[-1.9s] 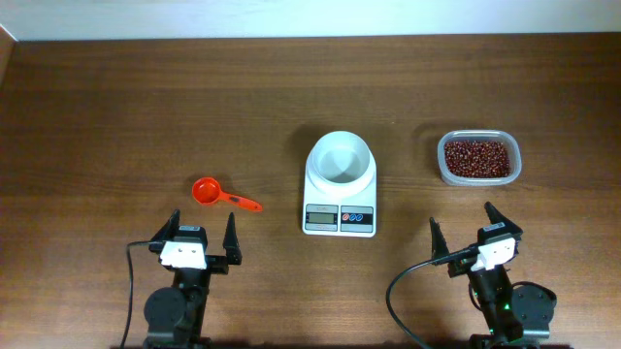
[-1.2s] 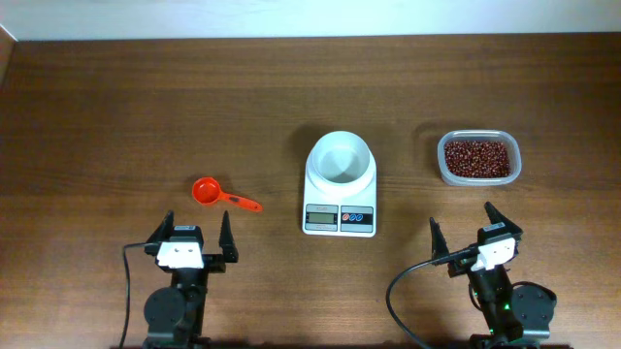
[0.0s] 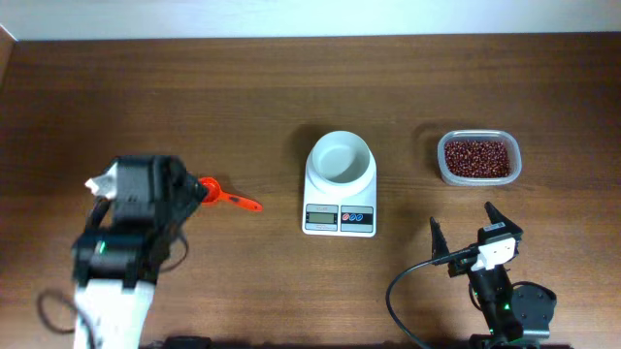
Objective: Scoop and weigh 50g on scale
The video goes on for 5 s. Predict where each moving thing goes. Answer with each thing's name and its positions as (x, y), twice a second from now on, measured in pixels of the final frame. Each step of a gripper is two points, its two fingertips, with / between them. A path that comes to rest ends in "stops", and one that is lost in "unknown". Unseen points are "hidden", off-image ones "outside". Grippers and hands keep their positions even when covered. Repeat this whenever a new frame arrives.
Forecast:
orange measuring scoop: (222, 195) (222, 195) (222, 194) (233, 197) (266, 214) (287, 221) (299, 221) (303, 218) (301, 213) (302, 210) (314, 211)
robot's left gripper: (151, 219)/(189, 180) (196, 215)/(211, 190) (207, 200)/(207, 200) (193, 229)/(193, 229) (245, 245)/(245, 245) (269, 226)/(269, 226) (286, 219)/(286, 219) (282, 226)/(282, 226) (279, 219)/(279, 219) (278, 209)/(278, 209) (287, 213)/(287, 213)
robot's right gripper: (434, 218)/(485, 204) (434, 218)/(485, 204) (434, 218)/(485, 204) (434, 218)/(485, 204) (434, 218)/(485, 204) (434, 218)/(485, 204) (434, 218)/(485, 204) (434, 218)/(485, 204) (434, 218)/(485, 204) (411, 228)/(416, 229) (320, 214)/(328, 214)

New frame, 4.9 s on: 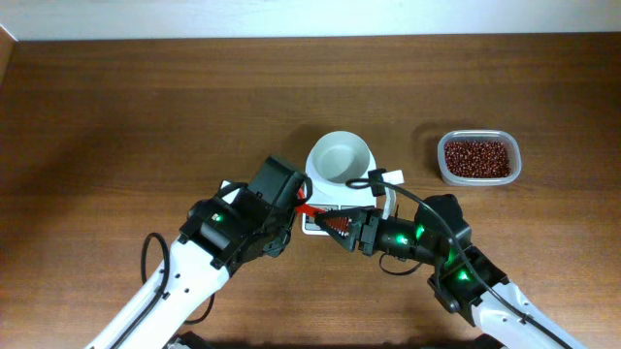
orange measuring scoop: (305, 208) (352, 220) (400, 231) (424, 228) (448, 207) (453, 203) (454, 203) (450, 207) (448, 213) stops
robot's left gripper: (287, 213)/(287, 213) (290, 213)/(290, 213) (255, 247)/(268, 219) (255, 237)/(266, 228) (343, 226)/(343, 226) (348, 217)/(348, 217) (346, 220)/(346, 220) (241, 195)/(293, 214) (258, 199)/(289, 246) (257, 190)/(283, 236) (257, 189)/(283, 235)
robot's right gripper: (318, 219)/(329, 216) (320, 215)/(321, 215) (371, 258)/(371, 258) (430, 243)/(430, 242) (454, 217)/(454, 217) (456, 217)/(456, 217) (456, 217)/(456, 217) (452, 221)/(453, 221) (448, 230)/(448, 230) stops

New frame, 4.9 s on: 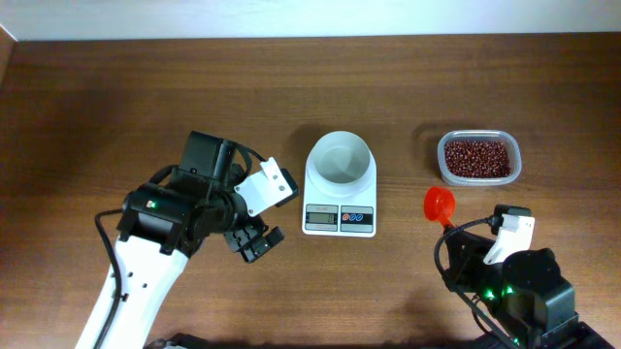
orange measuring scoop: (445, 217) hidden hidden hidden (504, 160) (505, 155) (452, 151) (362, 150) stops
robot's right gripper: (449, 230)/(449, 230) (451, 231)/(452, 231) (495, 151)/(495, 151) (489, 163)/(490, 163) (501, 164)/(502, 164) (519, 163)/(519, 163) (484, 141)/(484, 141) (379, 151)/(379, 151) (377, 152)/(377, 152) stops

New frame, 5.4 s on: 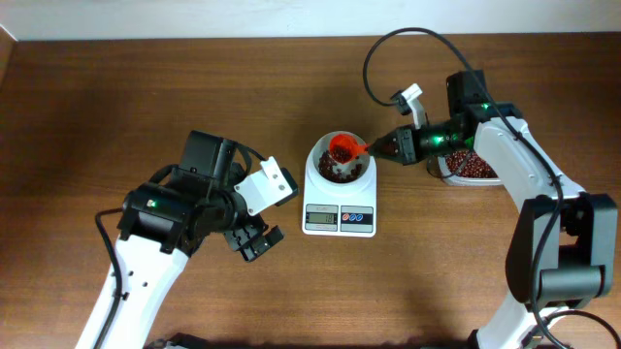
orange measuring scoop: (357, 148) (359, 150) (358, 153) (357, 148) (357, 142) (409, 130) (488, 157) (516, 189) (507, 179) (492, 167) (479, 163)
robot's right gripper: (370, 150)/(370, 150) (372, 147)/(372, 147) (371, 151)/(371, 151) (361, 160)/(361, 159) (362, 146)/(362, 146) (362, 147)/(363, 147) (521, 181)/(521, 181) (519, 193)/(519, 194) (519, 186)/(519, 186) (495, 157)/(495, 157) (479, 167)/(480, 167)

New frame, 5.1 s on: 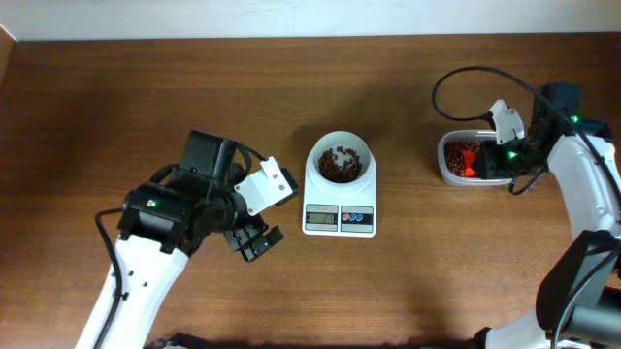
orange measuring scoop: (475, 162) (499, 163) (497, 159) (477, 153) (395, 150) (365, 151) (361, 150) (361, 148) (357, 155) (357, 149) (354, 148)
robot's right gripper: (474, 165)/(474, 165) (509, 165)/(509, 166) (508, 163)/(508, 163) (506, 157)/(506, 158) (407, 154)/(407, 154) (382, 150)/(382, 150) (374, 153)/(374, 153) (374, 150)/(375, 150) (367, 153)/(367, 153) (367, 152)/(367, 152) (361, 150)/(362, 150)

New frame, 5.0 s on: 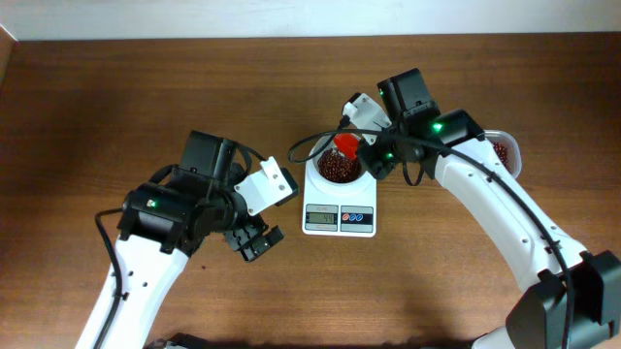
orange measuring scoop: (354, 148) (443, 143) (503, 144) (485, 158) (476, 157) (482, 156) (493, 157) (500, 157) (503, 157) (446, 157) (389, 157)
robot's right gripper: (361, 150)/(362, 150) (382, 146)/(382, 146) (503, 150)/(504, 150) (490, 158)/(491, 158) (469, 159)/(469, 159) (487, 157)/(487, 157) (505, 159)/(505, 159) (516, 159)/(516, 160) (515, 161)/(515, 161) (469, 147)/(469, 147) (378, 154)/(379, 153)

